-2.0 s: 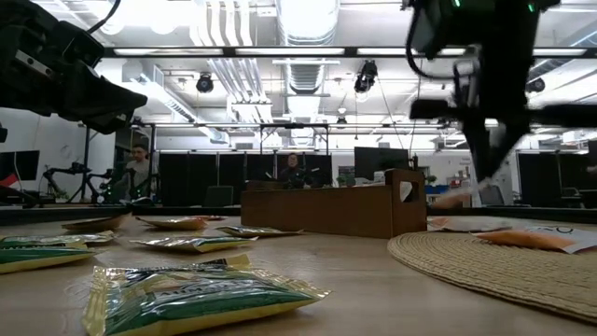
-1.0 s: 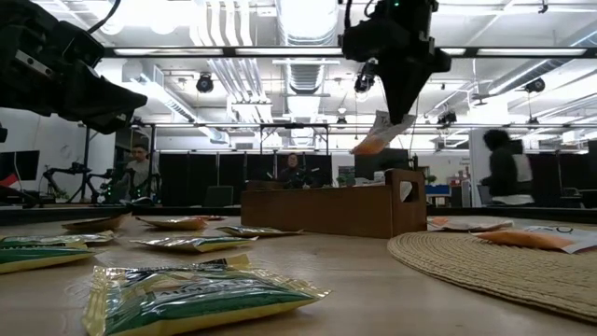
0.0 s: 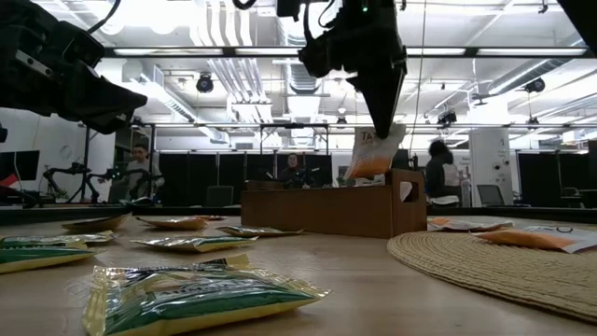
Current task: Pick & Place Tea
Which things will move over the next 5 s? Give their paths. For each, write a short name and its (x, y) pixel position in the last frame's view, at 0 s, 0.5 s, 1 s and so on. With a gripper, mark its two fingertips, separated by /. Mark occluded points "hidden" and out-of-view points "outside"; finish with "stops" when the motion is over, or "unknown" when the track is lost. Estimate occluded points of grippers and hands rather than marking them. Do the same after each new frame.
white and orange Tazo tea packet: (375, 152) (376, 158) (378, 176) (380, 187) (380, 187) (380, 187) (377, 187) (373, 187) (370, 188) stops
white and orange Tazo tea packet: (469, 225) (469, 225) (469, 225) (469, 225) (469, 225) (469, 225) (467, 225) (463, 225) (463, 224) (474, 216) (453, 187)
robot's right gripper: (384, 136)/(384, 136) (383, 142)/(383, 142) (384, 144)/(386, 143) (389, 114)/(396, 115) (473, 123)/(494, 118) (476, 173)/(505, 170) (493, 211)/(526, 211) (481, 224)/(509, 227) (487, 233)/(514, 235) (500, 235)/(500, 235) (482, 173)/(483, 173)

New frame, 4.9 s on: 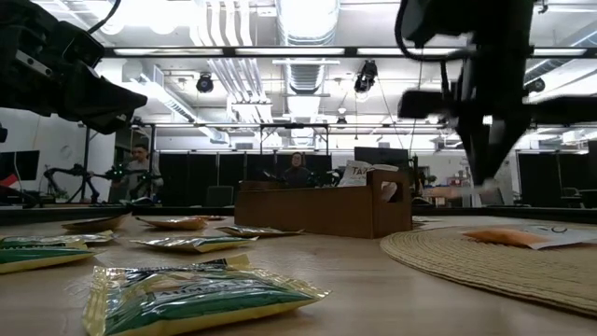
white and orange Tazo tea packet: (460, 191) (427, 168) (395, 145) (375, 135) (373, 145) (372, 155) (371, 157) (370, 158) (375, 161) (375, 160) (370, 165)
robot's right gripper: (479, 189)/(479, 189) (418, 110)/(418, 110) (370, 108)/(371, 108) (363, 133)/(363, 133) (369, 141)/(369, 141) (374, 149)/(374, 149) (372, 150)/(372, 150) (370, 151)/(370, 151) (377, 157)/(377, 157) (375, 154)/(376, 154) (370, 156)/(373, 155)

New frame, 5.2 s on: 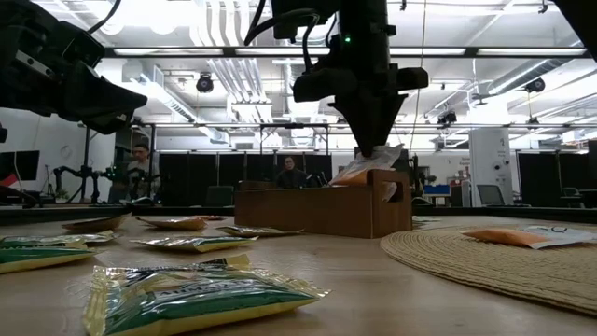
white and orange Tazo tea packet: (368, 167) (365, 171) (360, 175) (360, 175) (360, 175) (359, 175) (360, 178) (367, 182) (361, 184) (362, 185) (366, 185)
robot's right gripper: (368, 156)/(376, 154) (366, 151)/(376, 148) (368, 142)/(374, 140) (356, 129)/(356, 129) (340, 153)/(340, 153) (346, 181)/(346, 181) (342, 190)/(342, 190) (350, 201)/(350, 201) (345, 201)/(345, 201) (344, 208)/(344, 208) (348, 216)/(348, 216)

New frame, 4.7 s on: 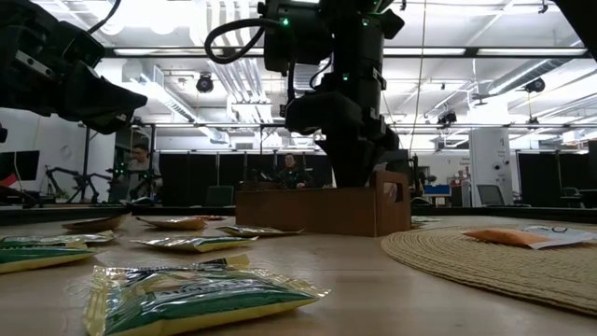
white and orange Tazo tea packet: (369, 191) (378, 191) (381, 190) (380, 190) (380, 190) (380, 190) (379, 189) (379, 188) (375, 176) (368, 179) (365, 183)
white and orange Tazo tea packet: (362, 185) (369, 185) (370, 185) (367, 183) (365, 182) (364, 181) (363, 180) (362, 178) (359, 173) (358, 178) (359, 182)
robot's right gripper: (350, 215)/(350, 215) (355, 211)/(355, 211) (366, 209)/(366, 209) (349, 189)/(349, 189) (359, 155)/(359, 155) (382, 149)/(382, 149) (403, 176)/(403, 176) (390, 185)/(390, 185) (390, 175)/(390, 175) (362, 160)/(362, 160) (358, 151)/(358, 151)

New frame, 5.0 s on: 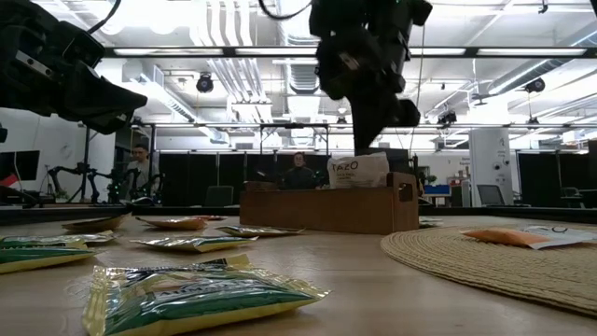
white and orange Tazo tea packet: (532, 237) (532, 237) (532, 237) (532, 237) (532, 237) (532, 237) (507, 204) (482, 170) (456, 144) (422, 147) (388, 149)
robot's right gripper: (358, 151)/(358, 151) (363, 118)/(363, 118) (429, 129)/(434, 132) (489, 144)/(509, 150) (529, 197)/(551, 200) (529, 230)/(551, 232) (528, 243)/(534, 244) (514, 197)/(514, 197) (451, 123)/(451, 123) (403, 123)/(403, 123) (378, 127)/(378, 127)

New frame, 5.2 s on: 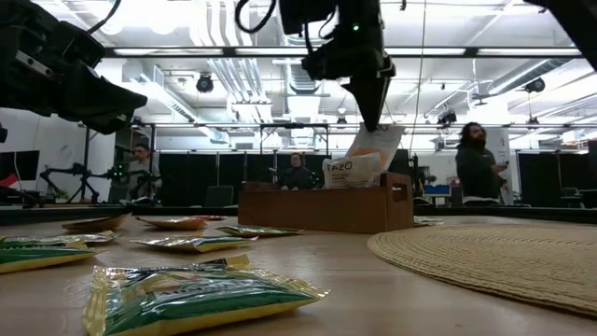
white and orange Tazo tea packet: (374, 150) (378, 161) (383, 172) (384, 179) (379, 180) (374, 185) stops
robot's right gripper: (372, 132)/(372, 132) (371, 147)/(371, 147) (384, 157)/(384, 157) (380, 159)/(380, 159) (376, 157)/(379, 155) (367, 135)/(371, 136) (355, 124)/(355, 124) (345, 124)/(345, 124) (339, 146)/(339, 146) (340, 163)/(340, 163) (360, 164)/(360, 164)

